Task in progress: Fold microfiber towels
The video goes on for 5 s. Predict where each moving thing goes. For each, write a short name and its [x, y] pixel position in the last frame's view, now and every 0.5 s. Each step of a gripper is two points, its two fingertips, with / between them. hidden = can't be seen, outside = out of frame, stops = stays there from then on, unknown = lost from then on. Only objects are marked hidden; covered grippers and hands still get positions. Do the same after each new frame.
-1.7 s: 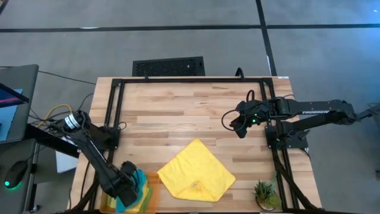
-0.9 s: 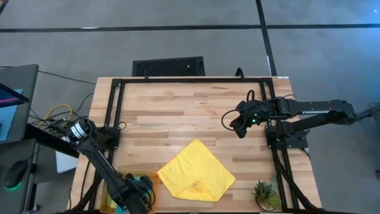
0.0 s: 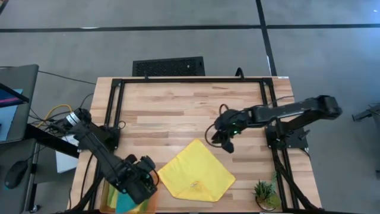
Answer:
yellow microfiber towel: [197, 174] [197, 174] [197, 174] [197, 174] [197, 171] [201, 154] [206, 138] [206, 133] [206, 133] [206, 132] [206, 125]
robot's left gripper: [146, 173]/[151, 180] [146, 173]/[151, 180] [146, 173]/[151, 180] [146, 173]/[151, 179] [147, 169]/[153, 175] [159, 146]/[164, 152] [175, 124]/[179, 130] [184, 110]/[184, 117] [186, 116]/[185, 121] [173, 121]/[173, 125] [175, 118]/[175, 118]
robot's right gripper: [213, 142]/[213, 138] [200, 141]/[200, 137] [197, 140]/[197, 137] [197, 143]/[196, 139] [197, 137]/[197, 136] [203, 121]/[203, 121] [210, 112]/[210, 112] [213, 111]/[213, 111] [213, 110]/[213, 110] [213, 107]/[213, 106] [214, 105]/[214, 104]

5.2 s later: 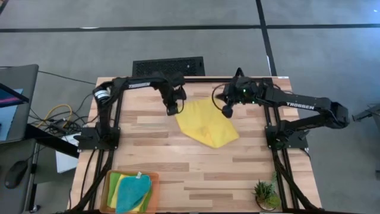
yellow microfiber towel: [206, 122] [199, 83] [197, 89] [198, 92] [199, 101] [200, 119] [201, 125] stops
robot's left gripper: [175, 111]/[175, 111] [173, 78]/[173, 78] [173, 74]/[173, 74] [173, 70]/[173, 70] [172, 101]/[172, 101] [168, 127]/[168, 127] [172, 128]/[172, 128] [173, 120]/[173, 120] [173, 114]/[173, 114] [176, 112]/[176, 112] [174, 111]/[176, 115]
robot's right gripper: [215, 98]/[215, 98] [221, 76]/[221, 76] [222, 76]/[222, 76] [225, 72]/[225, 72] [227, 105]/[227, 105] [226, 122]/[226, 122] [227, 129]/[227, 128] [225, 122]/[225, 122] [225, 117]/[225, 117] [225, 118]/[226, 114] [224, 121]/[227, 112]

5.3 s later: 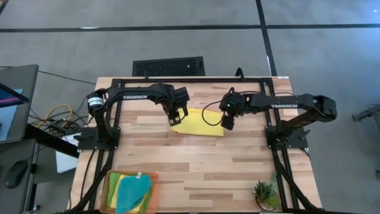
yellow microfiber towel: [199, 122] [199, 122] [199, 122] [202, 122] [205, 122] [208, 123] [212, 124] stops
robot's left gripper: [174, 111]/[175, 116] [178, 128]/[178, 133] [176, 126]/[176, 132] [173, 125]/[174, 130] [181, 122]/[181, 122] [194, 118]/[194, 118] [205, 120]/[205, 120] [215, 123]/[215, 123] [217, 122]/[217, 124] [216, 118]/[215, 124] [212, 118]/[212, 123]
robot's right gripper: [222, 118]/[225, 109] [221, 116]/[223, 108] [220, 116]/[223, 107] [220, 116]/[223, 107] [222, 110]/[226, 102] [226, 105]/[230, 97] [228, 104]/[232, 95] [231, 103]/[235, 95] stops

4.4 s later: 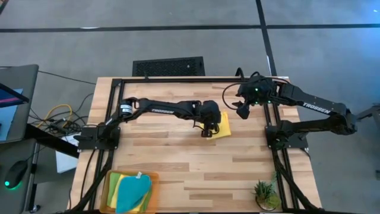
robot's left gripper: [216, 119]/[216, 125] [210, 117]/[210, 122] [218, 120]/[218, 126] [216, 113]/[217, 118] [197, 98]/[199, 103] [184, 90]/[187, 95] stops
robot's right gripper: [232, 104]/[236, 95] [232, 104]/[236, 95] [232, 104]/[236, 95] [232, 105]/[236, 96] [229, 114]/[230, 106] [215, 116]/[219, 110] [208, 112]/[213, 107] [210, 114]/[215, 109] [212, 112]/[212, 112] [218, 111]/[218, 111] [227, 115]/[227, 115]

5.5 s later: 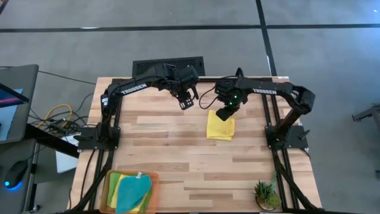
robot's left gripper: [184, 90]/[186, 95] [185, 92]/[187, 98] [191, 106]/[194, 110] [201, 119]/[205, 120] [201, 117]/[205, 119] [206, 123]/[210, 124] [207, 124]/[210, 125] [207, 125]/[210, 126] [207, 125]/[211, 126] [207, 128]/[211, 131] [207, 128]/[210, 132]
robot's right gripper: [227, 116]/[229, 115] [229, 117]/[233, 114] [230, 112]/[235, 110] [229, 112]/[233, 108] [230, 112]/[233, 108] [231, 111]/[234, 108] [230, 111]/[233, 108] [231, 109]/[234, 105] [229, 107]/[232, 104] stops

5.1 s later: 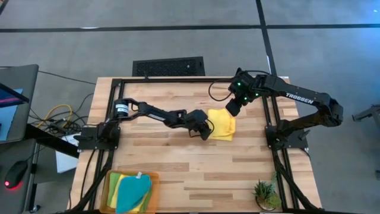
yellow microfiber towel: [221, 125] [223, 125] [210, 125] [200, 127] [186, 136] [171, 151] [156, 167] [144, 180] [141, 186] [139, 190] [137, 191]
robot's left gripper: [207, 129]/[210, 132] [211, 130]/[211, 130] [201, 125]/[201, 125] [194, 126]/[194, 126] [180, 132]/[180, 132] [170, 145]/[170, 145] [150, 164]/[150, 164] [136, 187]/[136, 187] [123, 196]/[123, 196] [119, 193]/[120, 195] [119, 192]/[123, 196]
robot's right gripper: [228, 107]/[231, 104] [228, 107]/[231, 104] [228, 107]/[231, 104] [228, 107]/[230, 103] [228, 107]/[230, 103] [224, 112]/[225, 108] [219, 120]/[219, 115] [214, 126]/[213, 121] [215, 129]/[214, 124] [215, 129]/[214, 124] [217, 124]/[216, 120]

